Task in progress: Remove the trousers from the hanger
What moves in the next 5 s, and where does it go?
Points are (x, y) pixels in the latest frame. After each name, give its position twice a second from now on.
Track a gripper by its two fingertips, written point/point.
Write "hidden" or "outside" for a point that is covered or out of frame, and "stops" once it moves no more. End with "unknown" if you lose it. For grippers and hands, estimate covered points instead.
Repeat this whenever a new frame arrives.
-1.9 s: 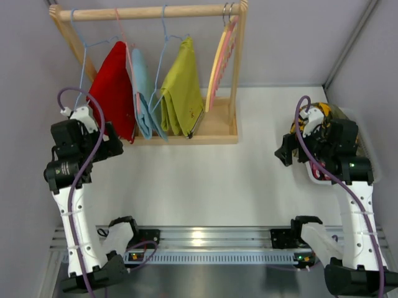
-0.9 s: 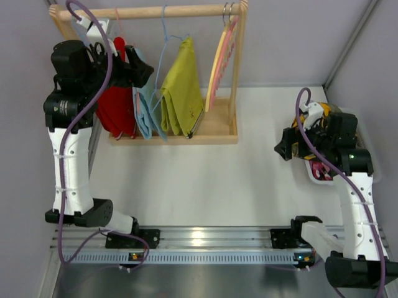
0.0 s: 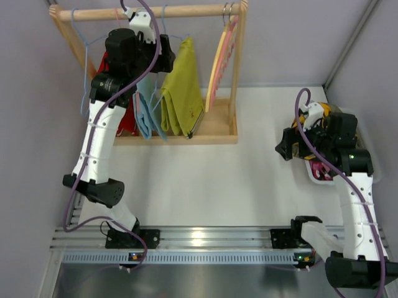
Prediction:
yellow-green trousers: (182, 94) (182, 94) (182, 91) (185, 88) (180, 97) (182, 91) (176, 101) (170, 136) (170, 143) (169, 142) (177, 137)
blue wire hanger: (168, 63) (169, 63) (169, 61) (169, 58) (165, 70) (163, 63) (158, 75) (152, 99) (158, 102) (161, 99) (166, 96)
robot's left gripper: (153, 53)/(173, 56) (160, 48)/(177, 49) (169, 44)/(169, 44) (168, 38)/(168, 38) (165, 48)/(165, 48) (161, 41)/(161, 41) (154, 56)/(154, 56) (146, 80)/(146, 80) (155, 87)/(155, 87) (160, 81)/(160, 81) (165, 79)/(165, 79)
robot's right gripper: (276, 148)/(296, 140) (277, 148)/(297, 141) (277, 148)/(298, 140) (277, 148)/(298, 140) (278, 146)/(300, 137) (277, 144)/(298, 135) (277, 135)/(298, 123) (243, 128)/(261, 110) (192, 150)/(206, 126) (171, 172)/(183, 146) (159, 171)/(174, 148)

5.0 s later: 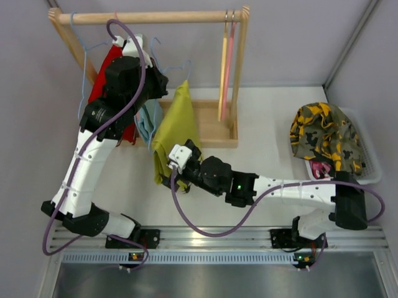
yellow-green trousers: (177, 138) (178, 125) (181, 124) (184, 123) (186, 128) (188, 130) (190, 121) (211, 108) (256, 129) (314, 156) (350, 157)
blue wire hanger: (166, 96) (165, 93) (167, 94) (168, 96) (170, 101) (173, 110) (171, 120) (167, 126) (169, 129) (172, 128) (171, 126)
robot's left gripper: (165, 79)/(165, 79) (165, 76)/(165, 76) (166, 77)/(166, 77) (167, 77)/(167, 77) (168, 83)/(168, 83) (170, 93)/(170, 93) (170, 104)/(170, 104) (170, 113)/(170, 113) (174, 115)/(174, 115) (176, 116)/(176, 116) (178, 113)/(178, 113)
robot's right gripper: (160, 173)/(174, 149) (171, 142)/(190, 125) (171, 139)/(189, 123) (188, 125)/(188, 125) (192, 126)/(192, 126) (194, 116)/(195, 116) (197, 107)/(197, 107) (215, 89)/(215, 89) (272, 121)/(272, 121) (334, 147)/(334, 147) (383, 148)/(384, 148)

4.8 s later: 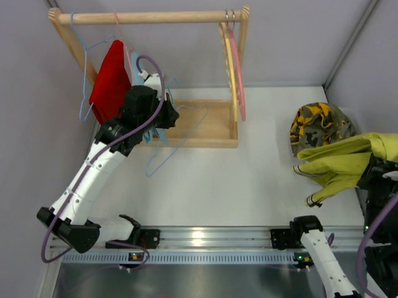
yellow-green trousers: (351, 161) (349, 150) (345, 140) (342, 139) (342, 140) (342, 140) (342, 140) stops
blue wire hanger: (173, 128) (167, 122) (163, 116) (164, 104) (167, 84) (182, 66) (202, 62) (205, 57) (207, 52) (203, 55) (202, 55)
light blue trousers: (146, 101) (147, 102) (147, 103) (147, 103) (147, 103) (147, 103) (147, 102) (148, 97) stops
pink wire hanger: (131, 70) (131, 70) (131, 70) (131, 70) (131, 70) (131, 70) (131, 69) (133, 65) (134, 62) stops
robot's left gripper: (177, 115)/(177, 115) (174, 108)/(174, 109) (164, 97)/(164, 97) (162, 94)/(162, 94) (167, 66)/(167, 66) (181, 40)/(181, 40) (208, 45)/(208, 46) (212, 36)/(212, 36) (211, 35)/(212, 35) (197, 55)/(212, 58) (166, 63)/(188, 67)
robot's right gripper: (377, 152)/(378, 152) (360, 134)/(361, 134) (343, 116)/(344, 116) (323, 116)/(336, 114) (315, 105)/(342, 100) (315, 104)/(343, 100) (316, 106)/(344, 102) (315, 109)/(343, 104) stops

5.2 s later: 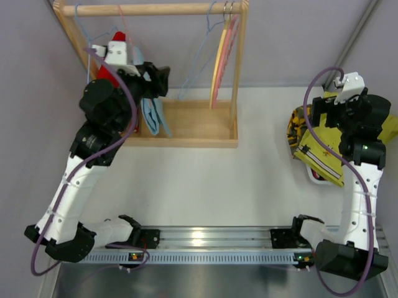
blue wire hanger: (202, 55) (203, 56) (203, 57) (203, 56) (203, 56) (203, 57) (203, 58) (203, 58) (202, 58) (213, 54) (210, 58)
light blue trousers: (149, 95) (148, 95) (149, 94) (149, 87) (145, 87) (148, 83) (150, 80) (149, 105) (148, 123) (146, 125) (145, 124)
pink wire hanger: (135, 62) (135, 62) (137, 61) (137, 58) (133, 58) (132, 58) (130, 58) (129, 84) (128, 102) stops
robot's left gripper: (146, 65)/(168, 68) (105, 65)/(126, 59) (124, 59)/(144, 54) (129, 53)/(139, 50) (130, 49)/(130, 49) (134, 48)/(134, 48) (129, 43)/(130, 43) (129, 74)/(129, 74) (129, 87)/(129, 87) stops
robot's right gripper: (312, 110)/(339, 104) (310, 112)/(337, 107) (307, 118)/(333, 113) (306, 120)/(332, 115) (306, 120)/(332, 115) (306, 121)/(332, 116) (305, 121)/(331, 116) (291, 114)/(315, 106) (215, 130)/(232, 108) (159, 149)/(174, 125) (144, 151)/(159, 128)

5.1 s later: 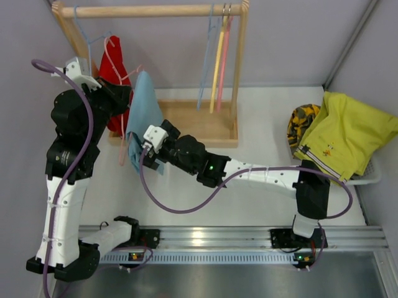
blue wire hanger: (209, 59) (217, 58) (215, 57) (214, 58) (215, 59) (213, 60) stops
light blue trousers: (145, 124) (145, 123) (146, 120) (152, 119) (164, 124) (166, 128) (172, 125) (204, 146) (254, 163) (323, 144) (351, 148)
pink wire hanger: (126, 102) (126, 102) (127, 102) (127, 100) (136, 110) (146, 121) (147, 132) (150, 136) (152, 135) (153, 130) (152, 125)
robot's left gripper: (128, 87)/(128, 87) (128, 86)/(128, 86) (129, 86)/(129, 86) (128, 85)/(129, 85) (131, 95)/(131, 95) (137, 114)/(137, 113) (141, 128)/(141, 128) (141, 133)/(142, 133) (142, 131)/(143, 131) (142, 125)/(142, 125) (141, 119)/(141, 119)
robot's right gripper: (140, 152)/(154, 129) (141, 144)/(156, 123) (141, 133)/(155, 114) (153, 118)/(155, 116) (164, 115)/(166, 113) (166, 113)/(168, 111) (175, 105)/(177, 103) (209, 138)/(209, 135) (265, 136)/(266, 134) (353, 123)/(356, 123) outside

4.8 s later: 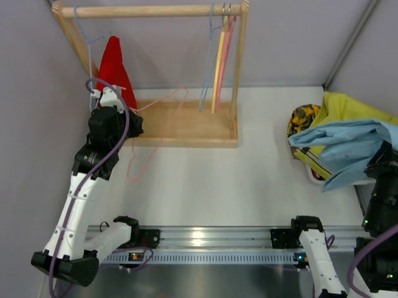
yellow-green trousers: (343, 137) (343, 137) (336, 144) stops
light blue trousers: (348, 148) (358, 147) (350, 129) (346, 127) stops
pink wire hanger: (152, 127) (152, 123) (149, 118) (150, 104) (152, 88) (162, 74) (155, 74) (159, 71) (162, 61) (172, 54) (188, 57)
robot's left gripper: (140, 119)/(141, 119) (142, 116)/(142, 116) (137, 111)/(137, 111) (134, 94)/(134, 94) (138, 72)/(138, 72) (154, 59)/(155, 59) (140, 70)/(141, 70) (143, 57)/(144, 57) (149, 47)/(149, 47) (167, 39)/(167, 39) (184, 45)/(185, 45)
robot's right gripper: (392, 136)/(396, 138) (384, 136)/(387, 137) (347, 101)/(350, 101) (317, 99)/(342, 97) (330, 80)/(364, 77) (317, 90)/(349, 84) (261, 84)/(279, 70) (266, 86)/(287, 70) (267, 89)/(290, 73) (267, 92)/(290, 77) (270, 95)/(294, 79)

